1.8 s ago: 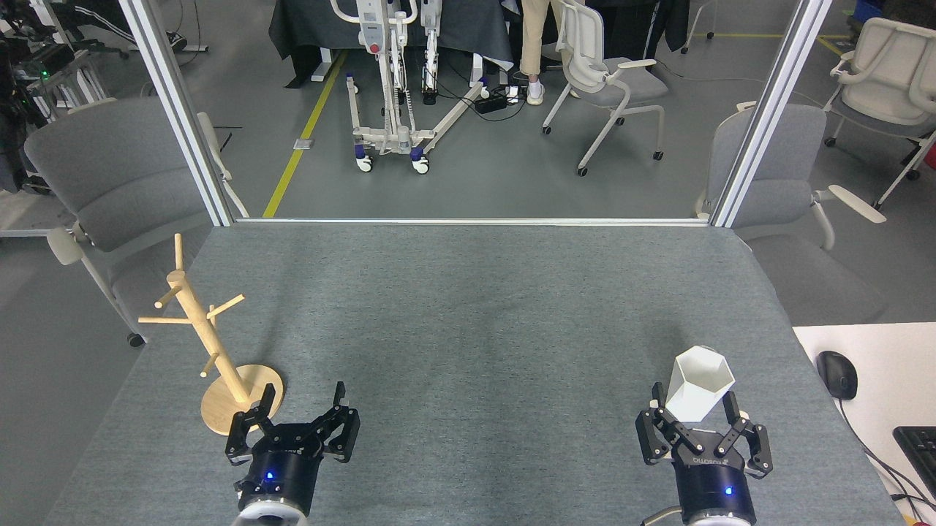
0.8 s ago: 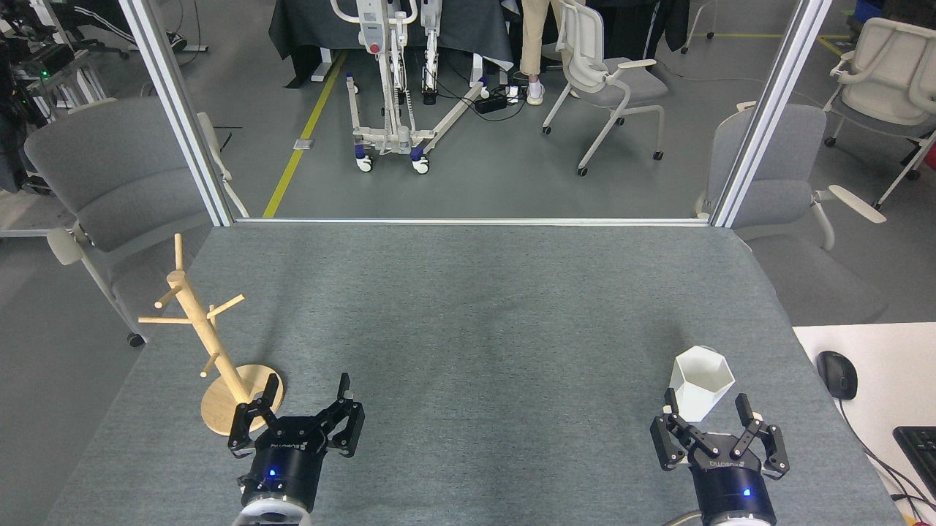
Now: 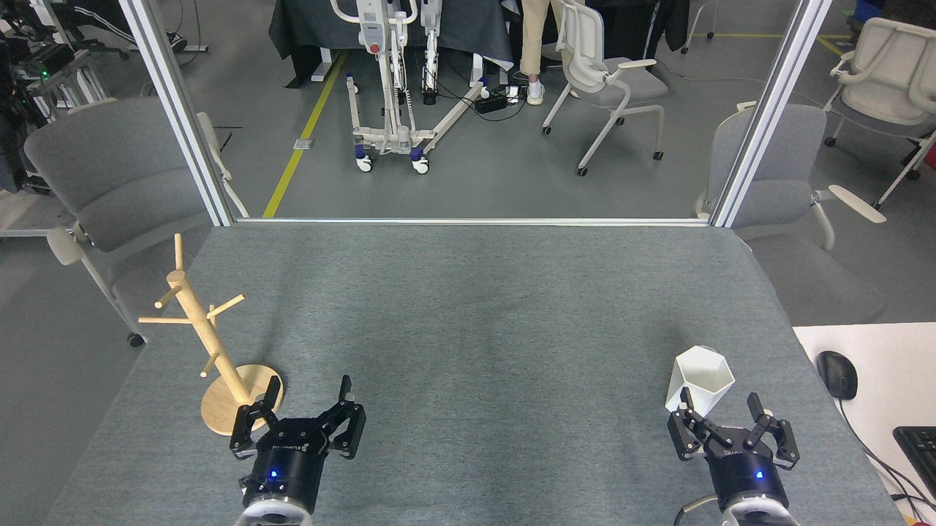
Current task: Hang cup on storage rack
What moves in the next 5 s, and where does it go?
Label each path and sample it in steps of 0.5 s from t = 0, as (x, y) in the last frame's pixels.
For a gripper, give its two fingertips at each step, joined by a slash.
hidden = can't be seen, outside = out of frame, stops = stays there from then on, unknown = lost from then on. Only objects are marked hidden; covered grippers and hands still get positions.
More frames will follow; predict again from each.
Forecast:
white hexagonal cup: (699, 384) (699, 384) (699, 384) (699, 384) (699, 384) (699, 384) (699, 384) (699, 384) (698, 383) (696, 373) (696, 338)
robot's right gripper: (751, 398)/(689, 394) (747, 395)/(686, 390) (742, 389)/(682, 385) (737, 384)/(678, 380) (739, 379)/(681, 375) (736, 377)/(679, 373) (732, 375)/(675, 370) (730, 371)/(674, 366) (719, 366)/(682, 363) (698, 361)/(686, 360) (712, 308)/(699, 308)

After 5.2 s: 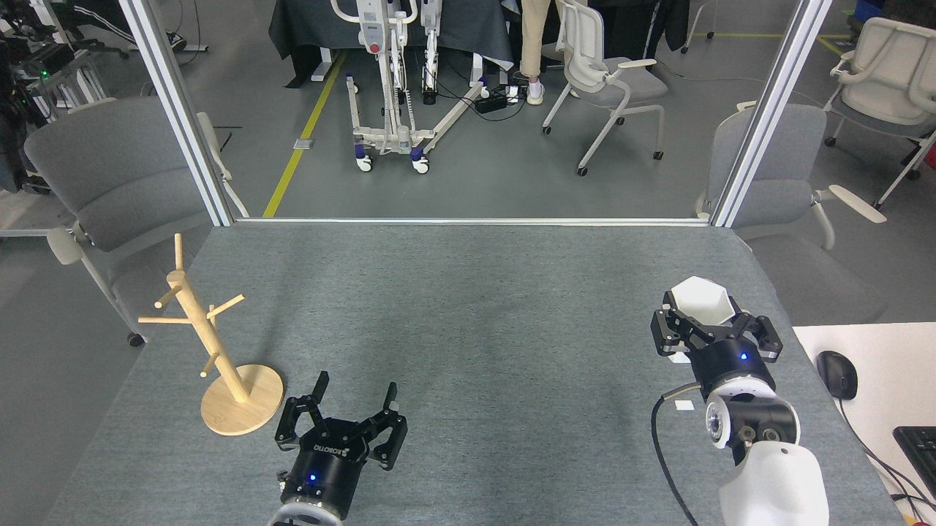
white hexagonal cup: (698, 319) (603, 331) (550, 345) (521, 360) (504, 373) (500, 381) (499, 385) (461, 401) (366, 427) (169, 409) (87, 372)
robot's left gripper: (332, 372)/(394, 382) (472, 366)/(528, 409) (509, 367)/(557, 416) (495, 361)/(543, 406) (520, 378)/(523, 381) (517, 389)/(517, 389) (512, 392)/(512, 392) (472, 407)/(472, 407) (381, 430)/(381, 430) (192, 401)/(192, 401) (110, 370)/(110, 370)
robot's right gripper: (704, 297)/(691, 296) (608, 304)/(595, 303) (559, 323)/(547, 322) (532, 335)/(520, 334) (506, 351)/(494, 351) (533, 366)/(468, 363) (525, 310)/(455, 314) (553, 278)/(476, 279) (717, 301)/(650, 299) (719, 385)/(654, 388) (709, 373)/(646, 375)

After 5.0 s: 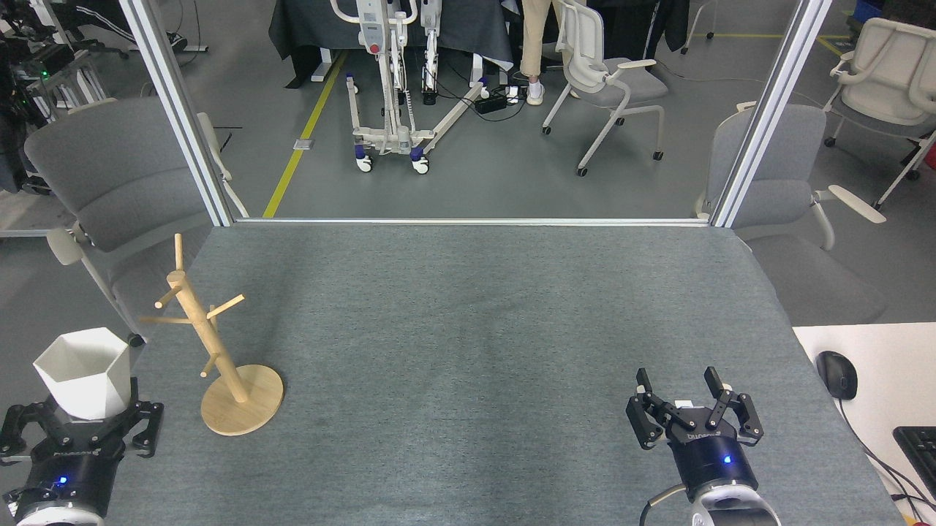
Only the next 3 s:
white hexagonal cup: (86, 373) (99, 353) (119, 343) (146, 345) (163, 352) (171, 356) (171, 361)
robot's left gripper: (110, 371)/(110, 371) (116, 345)/(116, 345) (135, 342)/(135, 342) (162, 343)/(162, 343) (132, 356)/(202, 364) (140, 385)/(207, 390) (222, 418)/(283, 423)
robot's right gripper: (709, 373)/(646, 375) (703, 366)/(640, 368) (702, 367)/(639, 369) (701, 368)/(639, 370) (700, 370)/(639, 371) (701, 367)/(639, 367) (699, 357)/(637, 357)

